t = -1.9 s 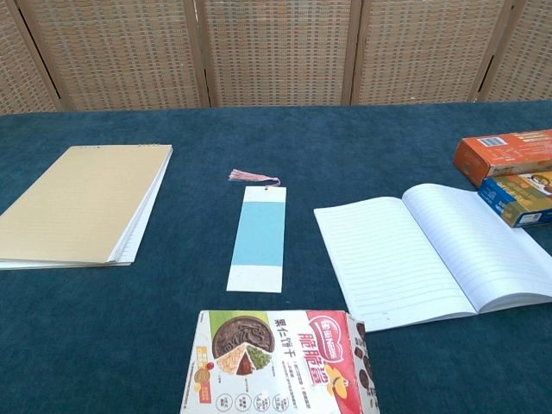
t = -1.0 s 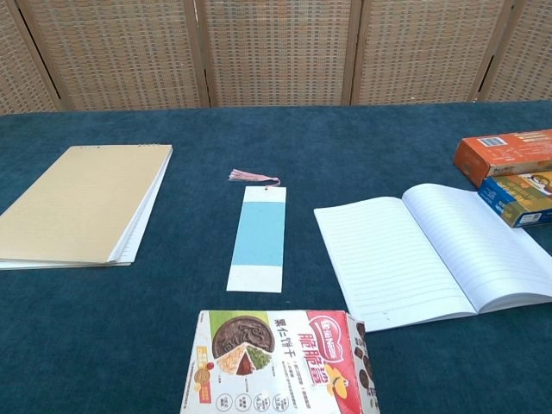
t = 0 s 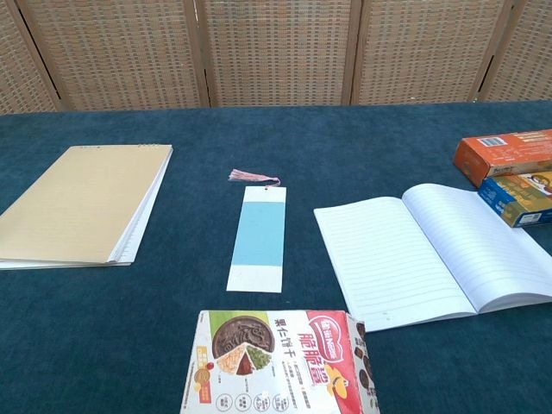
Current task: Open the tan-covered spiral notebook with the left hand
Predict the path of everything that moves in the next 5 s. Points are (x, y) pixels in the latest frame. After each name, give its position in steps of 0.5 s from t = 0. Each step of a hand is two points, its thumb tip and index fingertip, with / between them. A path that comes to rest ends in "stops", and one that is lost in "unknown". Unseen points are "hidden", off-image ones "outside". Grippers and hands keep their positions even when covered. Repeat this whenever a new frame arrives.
tan-covered spiral notebook: (81, 206) (81, 206) (81, 206) (81, 206) (81, 206) (81, 206) (84, 203) (88, 199) (97, 192) (100, 189) (100, 189)
left robot hand: outside outside (0, 246)/(43, 163) (5, 252)/(55, 170) (11, 259)/(61, 181) (22, 262)/(68, 187) (29, 257)/(71, 188) (35, 249)/(77, 189) (46, 229)/(87, 182) (53, 213)/(91, 173) (54, 206)/(90, 169)

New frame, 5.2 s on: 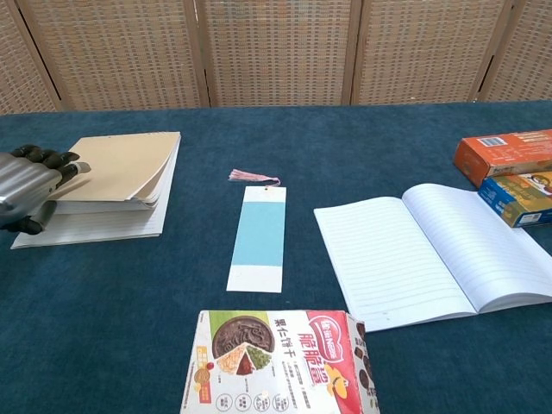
tan-covered spiral notebook: (100, 189) (100, 188) (100, 188) (99, 188) (91, 196) (71, 212) (55, 229) (43, 252) (34, 277) (25, 303) (19, 321)
left robot hand: (54, 203)/(90, 168) (50, 189)/(83, 150) (51, 182)/(79, 148) (54, 175)/(69, 169) (38, 175)/(55, 169) (10, 192)/(29, 187) (0, 208)/(6, 202) outside outside outside outside

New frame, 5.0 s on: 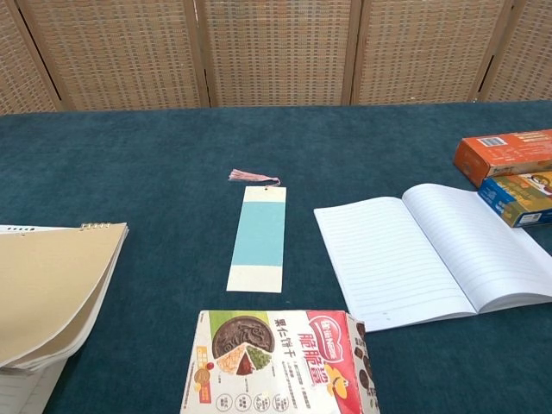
tan-covered spiral notebook: (19, 321) (15, 335) (14, 333) (15, 316) (17, 281) (22, 249) (32, 233) (40, 223) (46, 224) (44, 236) (42, 246)
left robot hand: outside outside outside outside outside (0, 84)/(0, 73) (6, 81)/(15, 71) (22, 66)/(30, 58) (31, 69)/(40, 62) (27, 93)/(38, 86) (23, 105)/(35, 81)

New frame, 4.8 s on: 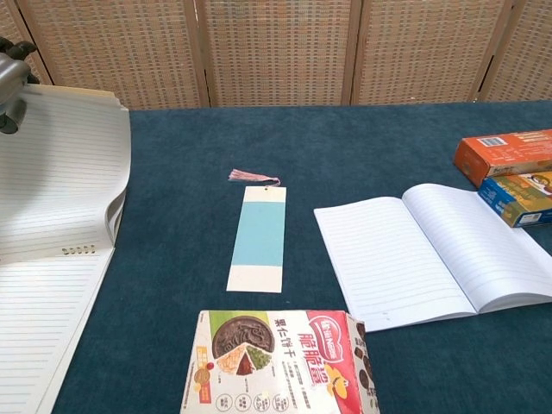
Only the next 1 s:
tan-covered spiral notebook: (41, 242) (45, 252) (47, 255)
left robot hand: (22, 101)/(34, 93) (24, 112)/(37, 62) (17, 131)/(25, 41)

